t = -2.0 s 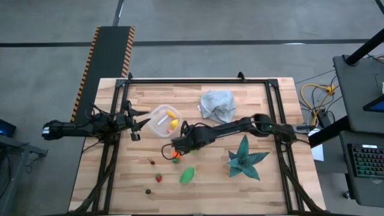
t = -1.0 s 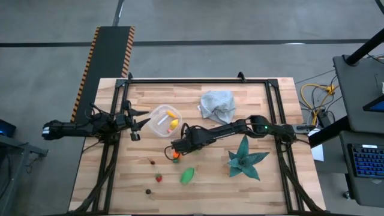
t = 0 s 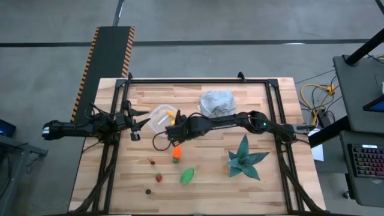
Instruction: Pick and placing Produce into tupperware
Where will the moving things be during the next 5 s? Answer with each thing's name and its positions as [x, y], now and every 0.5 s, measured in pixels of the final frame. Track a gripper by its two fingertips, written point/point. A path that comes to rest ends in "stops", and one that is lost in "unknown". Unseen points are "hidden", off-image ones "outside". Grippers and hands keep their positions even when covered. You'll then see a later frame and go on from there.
robot's right gripper: [182, 134]/[188, 131] [172, 117]/[178, 114] [164, 114]/[169, 109] [165, 118]/[170, 114] [163, 120]/[169, 114] [164, 116]/[167, 108] [177, 127]/[177, 117] [189, 151]/[186, 141] [193, 152]/[190, 143] [193, 166]/[186, 157] [191, 175]/[182, 164]

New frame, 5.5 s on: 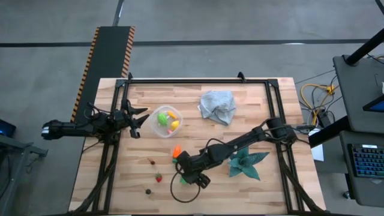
green toy cucumber: [187, 175] [187, 175] [187, 175] [187, 175] [184, 169] [177, 146] [170, 122] [169, 119] stops
robot's right gripper: [189, 182]/[180, 171] [190, 182]/[181, 172] [189, 180]/[180, 171] [187, 178]/[182, 172] [187, 176]/[182, 170] [179, 152]/[175, 145] [167, 122]/[166, 115] [163, 116]/[163, 109] [164, 118]/[165, 111] stops

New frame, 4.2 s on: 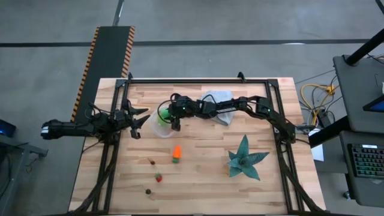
robot's left gripper: [148, 110]/[150, 115] [149, 110]/[150, 115] [149, 110]/[150, 115] [148, 110]/[150, 115] [148, 110]/[150, 115] [149, 110]/[150, 115] [149, 111]/[151, 115] [149, 110]/[151, 115] [150, 111]/[149, 119] [171, 108]/[172, 120] [180, 123]/[177, 133]
robot's right gripper: [164, 118]/[165, 111] [164, 120]/[165, 111] [163, 120]/[165, 110] [162, 119]/[162, 109] [167, 126]/[166, 115] [204, 122]/[202, 111] [237, 121]/[237, 111] [237, 126]/[237, 116] [238, 124]/[238, 114] stops

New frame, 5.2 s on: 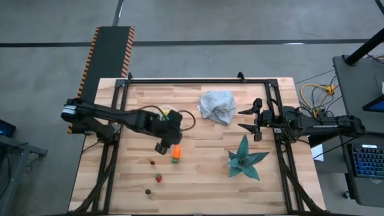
robot's left gripper: [181, 129]/[177, 139] [179, 142]/[172, 148] [180, 147]/[172, 150] [180, 151]/[172, 152] [183, 157]/[174, 156] [185, 156]/[176, 156] [187, 152]/[179, 152] [187, 153]/[179, 153] [187, 154]/[183, 154] [187, 150]/[183, 151] [187, 149]/[184, 149]

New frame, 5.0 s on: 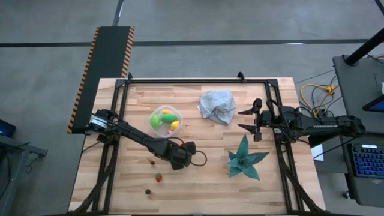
orange toy carrot: [180, 151] [181, 150] [178, 142] [172, 132] [166, 127] hidden hidden hidden hidden [162, 128] [162, 128]
robot's left gripper: [187, 149]/[184, 149] [188, 147]/[184, 148] [186, 137]/[183, 139] [174, 124]/[172, 127] [167, 124]/[165, 128] [164, 125]/[162, 129] [164, 122]/[163, 127] [166, 118]/[163, 126] [172, 117]/[170, 125] [172, 130]/[169, 138] [161, 147]/[159, 156]

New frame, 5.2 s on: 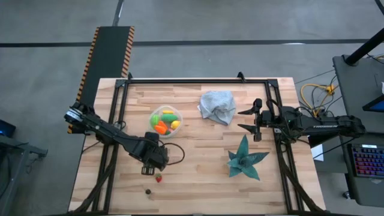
robot's left gripper: [157, 150]/[156, 160] [158, 156]/[156, 165] [156, 158]/[155, 167] [156, 159]/[155, 167] [156, 159]/[155, 167] [156, 163]/[156, 165] [158, 163]/[158, 164] [166, 152]/[166, 153] [169, 127]/[169, 128] [169, 119]/[169, 120] [169, 121]/[169, 122]

